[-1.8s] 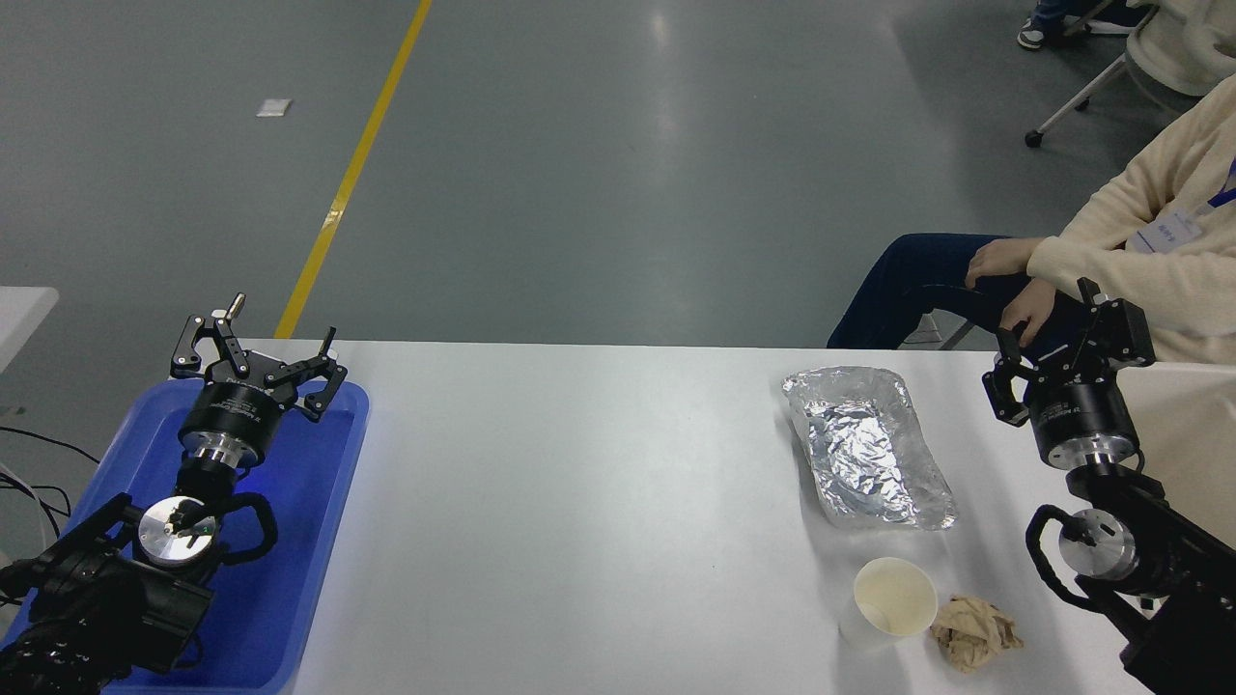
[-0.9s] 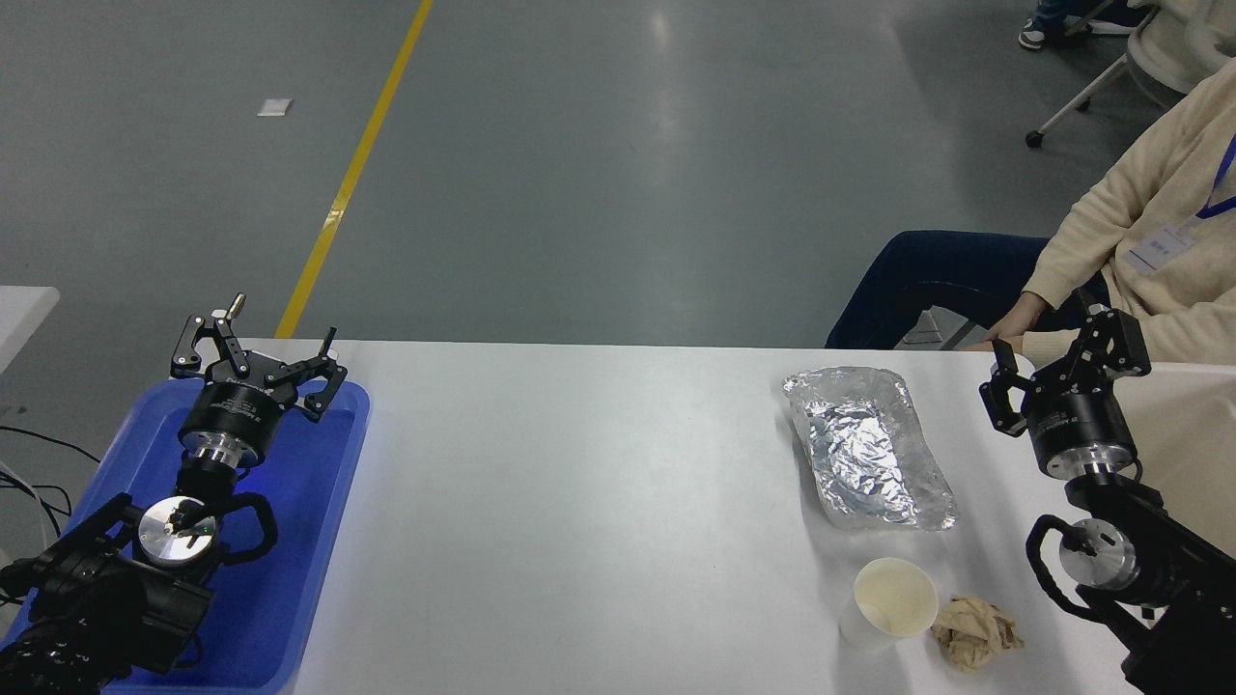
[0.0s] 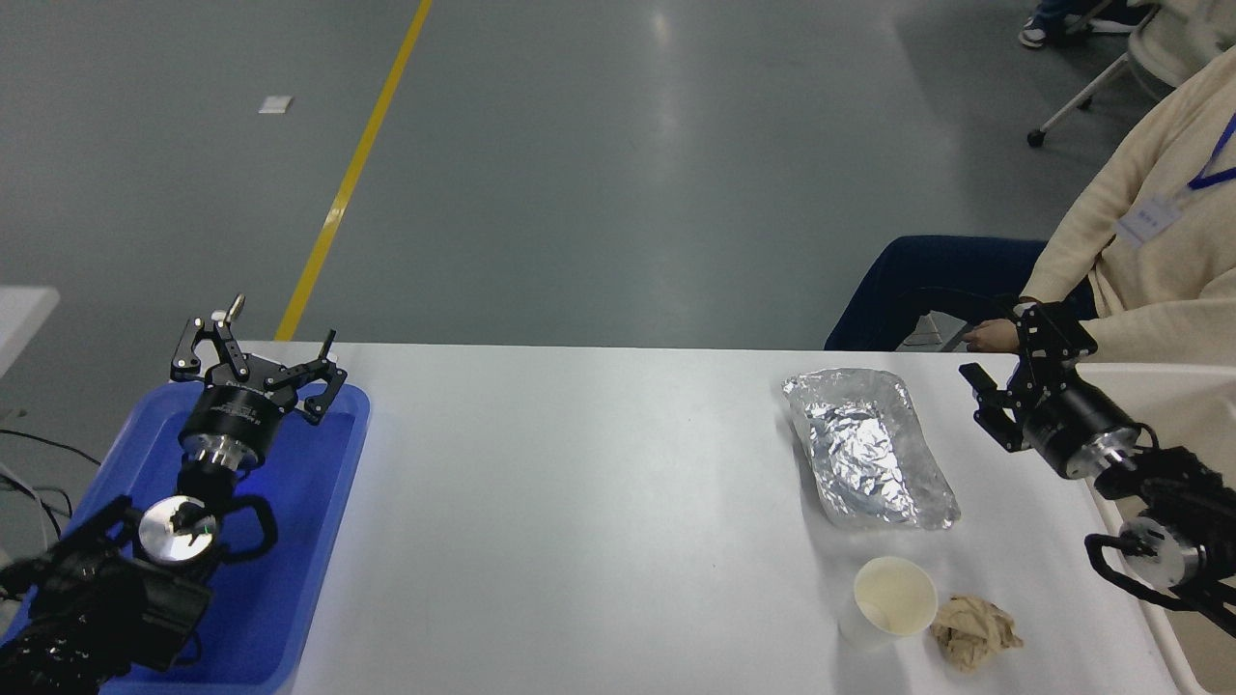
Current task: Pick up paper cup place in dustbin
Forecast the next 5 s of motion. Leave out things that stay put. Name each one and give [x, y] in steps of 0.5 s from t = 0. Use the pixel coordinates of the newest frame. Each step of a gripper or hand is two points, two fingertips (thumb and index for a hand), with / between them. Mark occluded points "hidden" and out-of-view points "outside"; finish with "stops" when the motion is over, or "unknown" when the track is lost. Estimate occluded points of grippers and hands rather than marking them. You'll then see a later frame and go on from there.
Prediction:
white paper cup: [888, 604] [888, 604] [888, 604] [888, 604] [888, 604] [888, 604] [888, 604] [888, 604] [885, 604] [884, 598] [902, 574]
robot's right gripper: [987, 298]/[959, 362] [994, 347]/[1026, 402] [991, 445]/[1063, 481] [1011, 456]/[1113, 466] [982, 443]/[1085, 437] [970, 476]/[1059, 475] [929, 531]/[1006, 525] [892, 573]/[966, 562] [910, 605]/[929, 602] [920, 610]/[920, 610] [941, 581]/[941, 581]

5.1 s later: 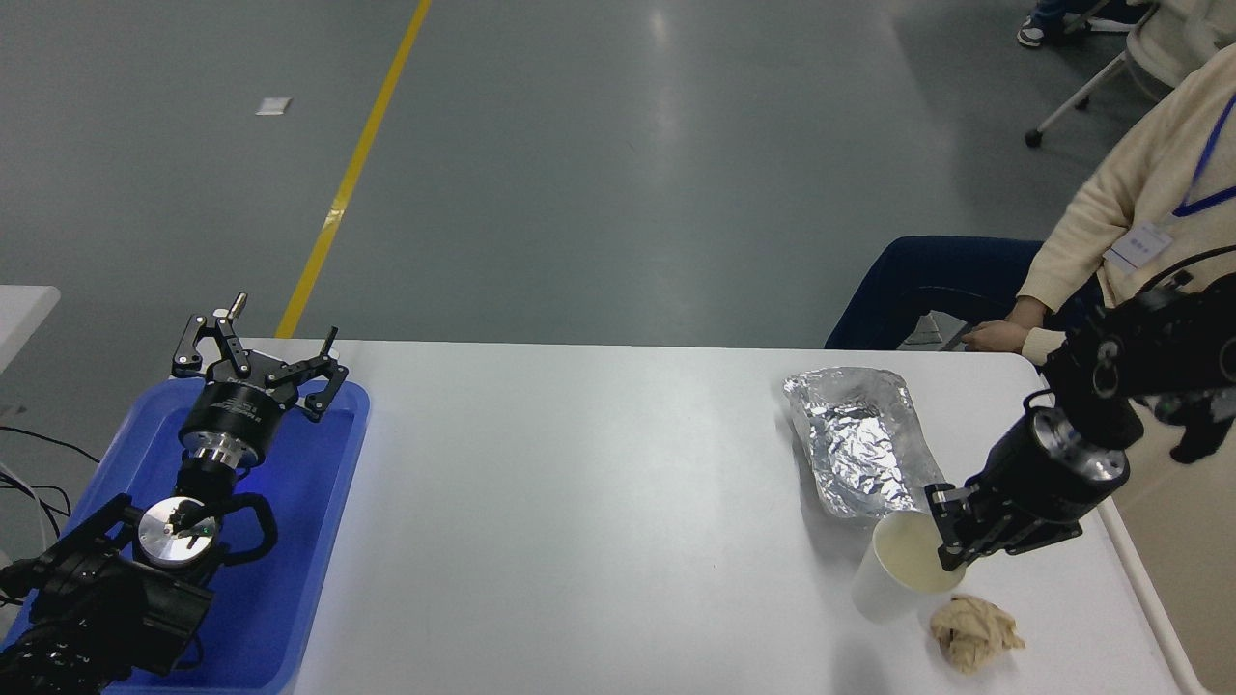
white paper cup: [908, 566] [963, 421] [966, 364] [1109, 333] [1215, 395] hidden hidden [1226, 514] hidden hidden hidden
human hand on the left: [983, 334]/[962, 338] [983, 334]/[962, 338] outside [983, 334]/[962, 338] [1034, 267]/[1021, 280] [1112, 207]/[1102, 218] [1120, 202]/[1107, 207] [1121, 209]/[1109, 213] [1119, 214]/[1106, 217] [1118, 209]/[1106, 215] [1120, 203]/[1109, 212]
human hand on the right: [985, 340]/[966, 347] [985, 340]/[966, 347] outside [985, 340]/[966, 347] [1084, 300]/[1061, 308] outside outside outside outside outside outside
robot's right gripper: [956, 572]/[956, 572] [1013, 433]/[1013, 433] [1034, 339]/[1034, 339] [1165, 334]/[1165, 334] outside outside outside outside outside [1226, 473]/outside [1187, 461]/outside

